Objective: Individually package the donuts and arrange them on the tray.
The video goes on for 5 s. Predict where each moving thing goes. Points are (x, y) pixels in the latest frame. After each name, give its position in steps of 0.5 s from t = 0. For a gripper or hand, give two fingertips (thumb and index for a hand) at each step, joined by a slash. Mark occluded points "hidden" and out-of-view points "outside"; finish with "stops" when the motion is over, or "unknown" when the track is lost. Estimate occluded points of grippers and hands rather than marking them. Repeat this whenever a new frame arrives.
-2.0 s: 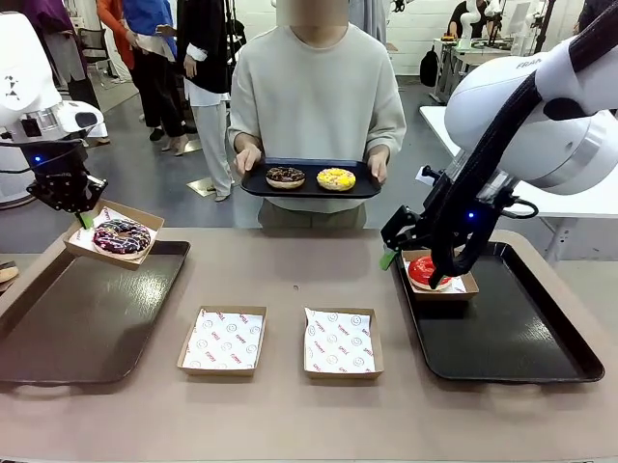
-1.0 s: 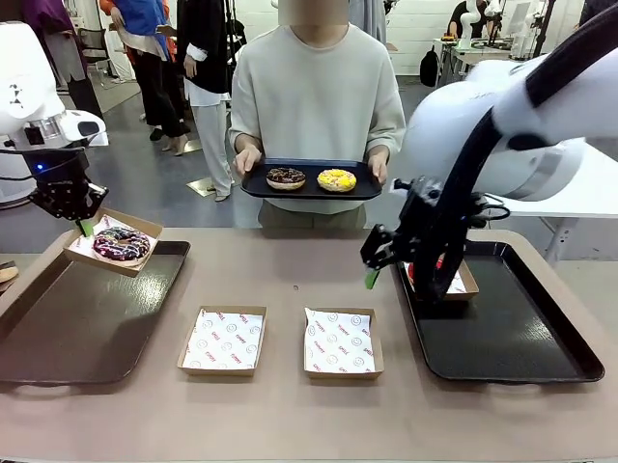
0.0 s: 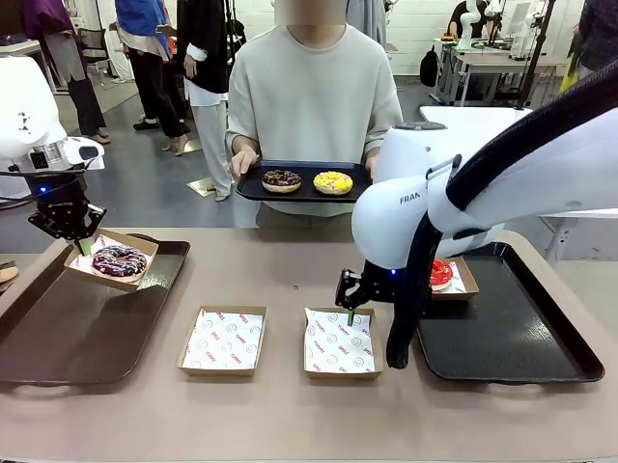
purple donut with white drizzle: (119, 263) (135, 260) (144, 260) (143, 261) (144, 265) stops
paper-lined cardboard box: (111, 259) (128, 258) (137, 258) (138, 258) (138, 262) stops
paper-lined cardboard box: (342, 342) (342, 342) (342, 342) (342, 342) (342, 342) (342, 342) (343, 342) (348, 316) (349, 279) (345, 246) (341, 213)
hand on the left: (243, 172)/(238, 177) (242, 174)/(237, 178) (242, 174)/(237, 178) (242, 173)/(237, 178) (241, 173)/(236, 178) (242, 173)/(236, 178) (242, 172)/(236, 178) (242, 171)/(237, 177) (243, 168)/(235, 176) (243, 162)/(233, 176) (244, 157)/(230, 176)
robot's left gripper: (86, 253)/(85, 253) (104, 250)/(103, 250) (112, 251)/(112, 251) (113, 251)/(112, 251) (129, 252)/(98, 253) (133, 249)/(94, 251) (132, 249)/(92, 251) (132, 238)/(93, 249) (52, 195)/(31, 229) outside outside
robot's right gripper: (400, 330)/(351, 324) (404, 344)/(355, 337) (402, 344)/(354, 337) (403, 343)/(355, 337) (385, 346)/(370, 344) (377, 348)/(375, 348) (376, 348)/(376, 348) (376, 327)/(376, 327) (400, 251)/(399, 251) (382, 210)/(381, 210) (371, 209)/(371, 209)

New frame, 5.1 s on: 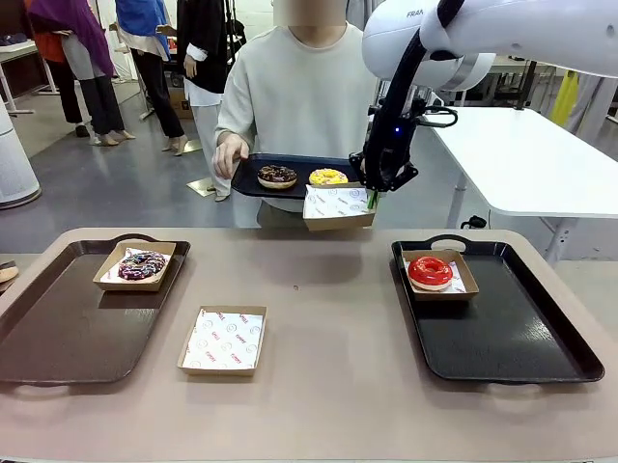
paper-lined cardboard box: (340, 206) (340, 206) (340, 206) (340, 206) (340, 207) (339, 208) (339, 208) (364, 206) (432, 227) (466, 255) (478, 269)
chocolate donut with sprinkles: (277, 176) (274, 178) (272, 170) (305, 171) (329, 191) (339, 205) (339, 205) (363, 205) (425, 228) (458, 256) (470, 270)
yellow donut with sprinkles: (328, 179) (325, 180) (324, 181) (323, 181) (323, 181) (323, 181) (318, 185) (311, 188) (318, 188) (329, 187) (333, 187)
small black serving tray: (302, 177) (300, 178) (300, 180) (300, 180) (300, 180) (298, 181) (291, 186) (285, 188) (291, 187) (302, 186) (307, 186)
hand on the left: (244, 156)/(230, 176) (288, 175)/(275, 184) (289, 171)/(276, 179) (325, 168)/(310, 178) (330, 170)/(316, 182) (313, 157)/(300, 170) (229, 179)/(221, 185) (222, 181)/(214, 186) (228, 180)/(220, 184) (238, 178)/(230, 183) (243, 177)/(235, 182)
hand on the right: (367, 174)/(372, 181) outside outside outside outside outside (354, 179)/(361, 185) (351, 182)/(360, 185) (358, 182)/(365, 188) (368, 182)/(375, 189) (372, 181)/(380, 189)
robot's left gripper: outside outside outside outside outside outside outside outside (41, 162)/(19, 195) (111, 213)/(75, 224) (163, 260)/(122, 260)
robot's right gripper: (371, 208)/(370, 208) (370, 207)/(370, 207) (370, 208)/(370, 207) (370, 208)/(370, 207) (370, 208)/(370, 207) (370, 208)/(370, 207) (370, 208)/(370, 207) (394, 206)/(393, 205) (471, 222)/(471, 221) (503, 258)/(503, 258) (516, 272)/(515, 272)

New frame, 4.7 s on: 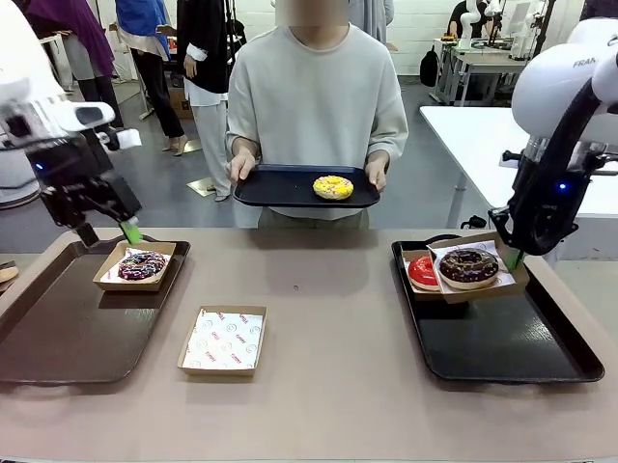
paper-lined cardboard box: (477, 267) (478, 270) (479, 272) (479, 272) (479, 272) (477, 295) (476, 314) (475, 319) (474, 325) (473, 329) (472, 332)
chocolate donut with sprinkles: (468, 268) (470, 271) (472, 273) (472, 273) (472, 273) (470, 295) (467, 315) (466, 320) (465, 326) (464, 330) (464, 332)
robot's left gripper: (133, 240)/(94, 244) (178, 273)/(135, 269) (204, 310)/(160, 301) (206, 314)/(162, 305) (205, 313)/(161, 305) (201, 312)/(156, 307) (211, 322)/(166, 317) (219, 323)/(174, 317) (219, 327)/(174, 321) (217, 334)/(172, 329) (203, 334)/(191, 333)
robot's right gripper: (511, 266)/(511, 265) (515, 272)/(515, 272) (515, 272)/(514, 271) (515, 272)/(514, 271) (515, 272)/(514, 272) (510, 295)/(509, 295) (510, 317)/(509, 316) (509, 321)/(508, 321) (505, 328)/(504, 328) (504, 329)/(503, 329) (522, 328)/(486, 322)

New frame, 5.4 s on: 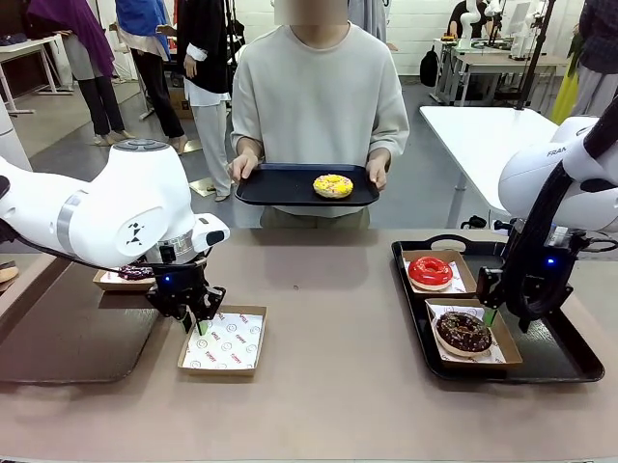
paper-lined cardboard box: (224, 340) (222, 341) (235, 301) (248, 260) (262, 220) (270, 223) (275, 228) (275, 228) (275, 228) (274, 228) (266, 224)
yellow donut with sprinkles: (333, 186) (334, 186) (332, 185) (330, 183) (328, 181) (325, 181) (324, 179) (309, 191) (288, 217) (282, 228) (272, 228)
hand on the left: (244, 176)/(237, 181) (247, 176)/(238, 181) (248, 170)/(240, 176) (249, 164)/(241, 170) (250, 157)/(242, 164) (313, 164)/(303, 173) (343, 176)/(337, 183) (330, 188)/(320, 197) (306, 201)/(291, 208) (283, 179)/(273, 183) (265, 171)/(257, 174)
robot's left gripper: (199, 331)/(194, 331) (197, 329)/(196, 329) (199, 311)/(199, 311) (214, 241)/(213, 241) (230, 210)/(230, 210) (239, 215)/(239, 215) (247, 217)/(246, 217) stops
robot's right gripper: (529, 327)/(480, 319) (528, 327)/(478, 317) (532, 309)/(491, 288) outside outside outside stops

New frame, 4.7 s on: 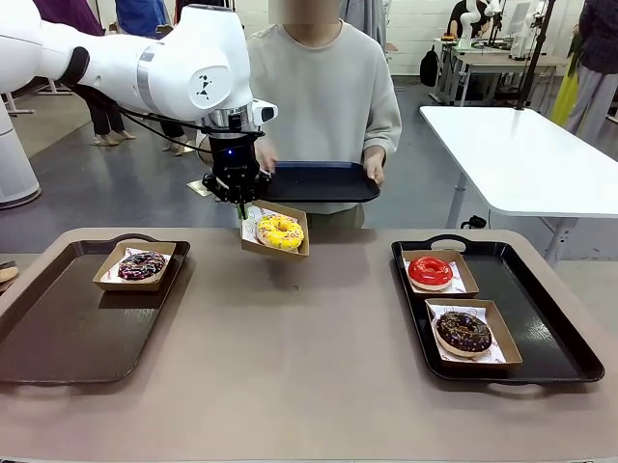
paper-lined cardboard box: (274, 229) (260, 222) (247, 214) (233, 207) (179, 238) (124, 269) (81, 294) (80, 295) (81, 302) (83, 314) (86, 322)
yellow donut with sprinkles: (280, 232) (267, 225) (254, 218) (241, 211) (188, 244) (135, 276) (93, 302) (92, 302) (92, 310) (95, 319) (96, 326)
small black serving tray: (311, 181) (305, 182) (299, 183) (294, 183) (337, 176) (381, 168) (426, 159) (442, 155) (465, 149) (504, 149) (515, 161)
hand on the left: (274, 170)/(267, 174) (259, 171)/(251, 175) (243, 172)/(236, 176) (228, 174)/(221, 176) (277, 171)/(273, 176) (326, 168)/(325, 175) (382, 166)/(387, 175) (429, 167)/(435, 176) (463, 164)/(471, 172) (503, 162)/(511, 171) (520, 172)/(527, 181)
hand on the right: (371, 176)/(379, 184) (367, 177)/(374, 185) (362, 178)/(370, 186) (358, 179)/(366, 186) (391, 166)/(394, 172) (424, 153)/(422, 158) (451, 137)/(442, 142) (431, 127)/(429, 135) (435, 128)/(432, 133) (474, 133)/(477, 129) (485, 143)/(488, 139)
robot's left gripper: (245, 217)/(244, 217) (245, 217)/(244, 217) (245, 217)/(245, 217) (209, 197)/(208, 197) (109, 231)/(108, 231) (55, 266)/(55, 266) (51, 281)/(51, 281) (50, 279)/(49, 279) (51, 289)/(50, 289) (55, 299)/(55, 299) (69, 304)/(53, 304)

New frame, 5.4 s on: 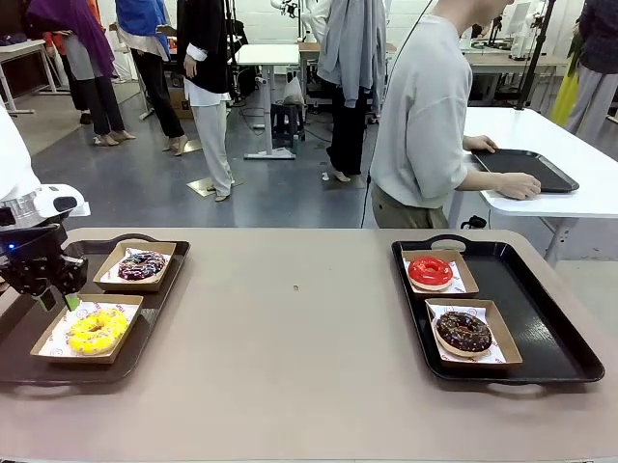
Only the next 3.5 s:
robot's left gripper: (73, 308)/(54, 308) (82, 298)/(41, 299) (88, 276)/(49, 286) (14, 212)/(2, 242) outside outside stops

